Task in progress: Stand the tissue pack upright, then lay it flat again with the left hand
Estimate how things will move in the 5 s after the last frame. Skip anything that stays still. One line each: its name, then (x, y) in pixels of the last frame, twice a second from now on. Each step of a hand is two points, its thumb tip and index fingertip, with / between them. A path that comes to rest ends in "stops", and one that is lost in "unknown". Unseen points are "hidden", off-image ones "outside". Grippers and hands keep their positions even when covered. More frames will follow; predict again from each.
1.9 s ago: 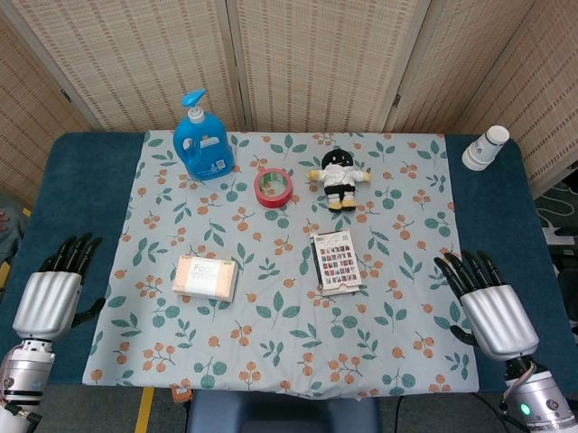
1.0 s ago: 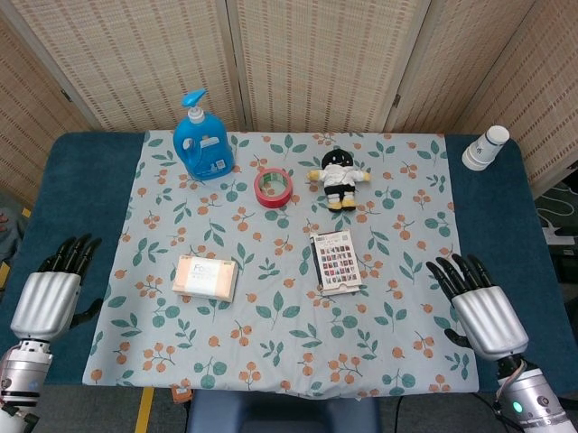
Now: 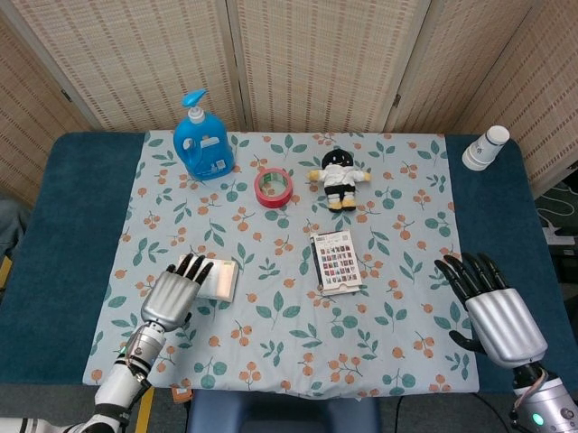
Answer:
peach and white tissue pack: (205, 278) (205, 278) (205, 278) (205, 278) (205, 278) (212, 271) (244, 240) (206, 234) (221, 261) (218, 263) (217, 265)
left robot hand: (190, 314)/(212, 263) (219, 304)/(237, 262) (221, 299)/(239, 260) (225, 297)/(242, 260) (224, 296)/(239, 259) (228, 290)/(242, 254) (253, 263)/(252, 216) (212, 251)/(190, 211) (223, 277)/(209, 237) (221, 276)/(208, 236) (221, 279)/(204, 231)
right robot hand: (450, 333)/(435, 262) (453, 332)/(441, 259) (453, 331)/(440, 258) (455, 328)/(442, 256) stops

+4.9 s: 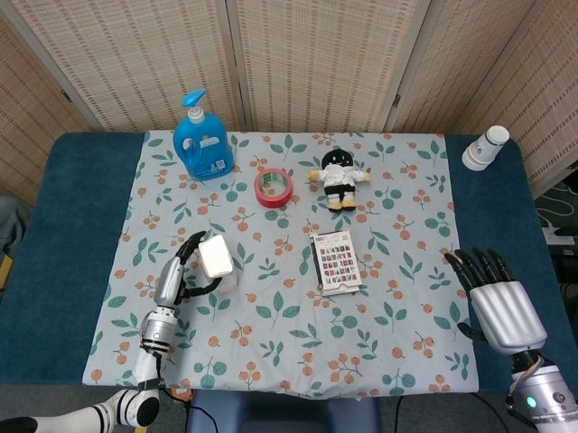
peach and white tissue pack: (218, 264) (217, 267) (216, 268) (216, 268) (216, 268) (216, 268) (216, 268) (216, 268) (215, 267) (221, 258) (243, 238)
left robot hand: (220, 278)/(205, 232) (225, 285)/(202, 228) (208, 284)/(184, 225) (194, 286)/(174, 220) (207, 288)/(202, 224) (234, 297)/(236, 230) (230, 292)/(233, 231) (227, 289)/(226, 230) (219, 285)/(220, 232) (220, 276)/(222, 226) (236, 259)/(233, 213)
right robot hand: (458, 325)/(445, 254) (457, 327)/(443, 256) (454, 326)/(440, 255) (456, 324)/(444, 253) (459, 322)/(449, 250) stops

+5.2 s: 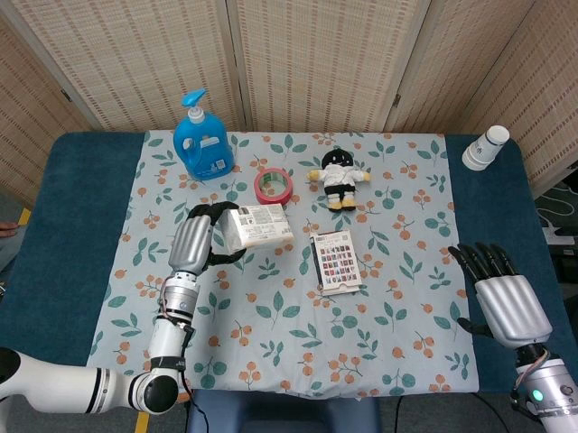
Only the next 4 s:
peach and white tissue pack: (256, 227) (241, 240) (238, 247) (231, 253) (229, 257) (228, 262) stops
left robot hand: (245, 250)/(238, 207) (225, 262)/(215, 225) (222, 270)/(212, 234) (217, 274)/(206, 239) (215, 279)/(205, 245) (218, 286)/(197, 239) (212, 284)/(189, 229) (164, 270)/(154, 224) (116, 271)/(122, 234)
right robot hand: (458, 319)/(449, 248) (456, 321)/(447, 250) (457, 320)/(448, 250) (459, 319)/(450, 248) (457, 319)/(448, 250) (455, 318)/(447, 248) (452, 317)/(443, 246) (448, 319)/(439, 249) (445, 320)/(435, 251)

